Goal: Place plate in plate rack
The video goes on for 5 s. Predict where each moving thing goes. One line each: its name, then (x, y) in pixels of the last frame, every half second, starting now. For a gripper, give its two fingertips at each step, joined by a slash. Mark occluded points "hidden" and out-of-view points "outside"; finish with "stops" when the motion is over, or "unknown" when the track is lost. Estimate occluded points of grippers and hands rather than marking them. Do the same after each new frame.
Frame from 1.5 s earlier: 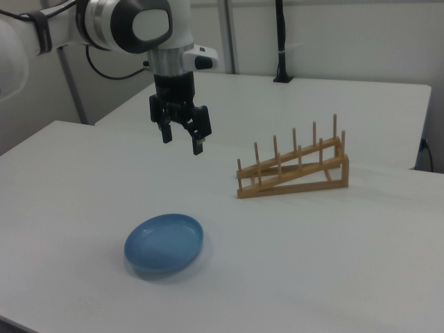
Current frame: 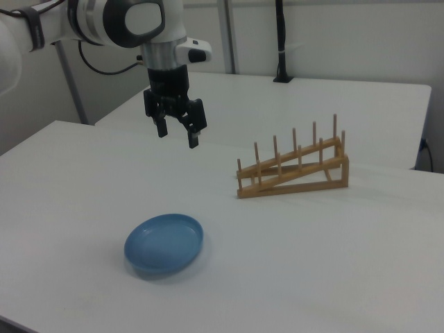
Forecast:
blue plate: (164, 243) (164, 243) (164, 243) (164, 243) (164, 243) (164, 243) (163, 242) (162, 237) (171, 221) (196, 185) (221, 149)
gripper: (194, 147)/(166, 137) (192, 147)/(164, 138) (194, 148)/(165, 139) (196, 158)/(166, 151) (207, 204)/(177, 198) (209, 233)/(182, 228) (213, 239)/(190, 235) (200, 241)/(196, 240) (200, 236)/(197, 236) (221, 190)/(219, 190) (246, 146)/(244, 147)

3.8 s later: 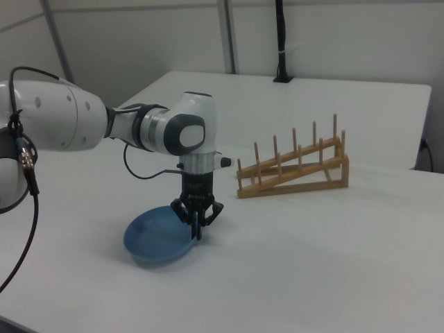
blue plate: (162, 234) (187, 198) (212, 162) (236, 133) (255, 126) (275, 119) (291, 115) (288, 126) (285, 135) (282, 139) (282, 139)
gripper: (199, 240)/(196, 239) (209, 210)/(208, 210) (240, 162)/(238, 163) (258, 133)/(257, 133) (278, 120)/(276, 120) (295, 109)/(293, 109) (304, 115)/(302, 115) (300, 125)/(299, 125) (293, 134)/(292, 134) (294, 138)/(285, 139) (292, 131)/(273, 133)

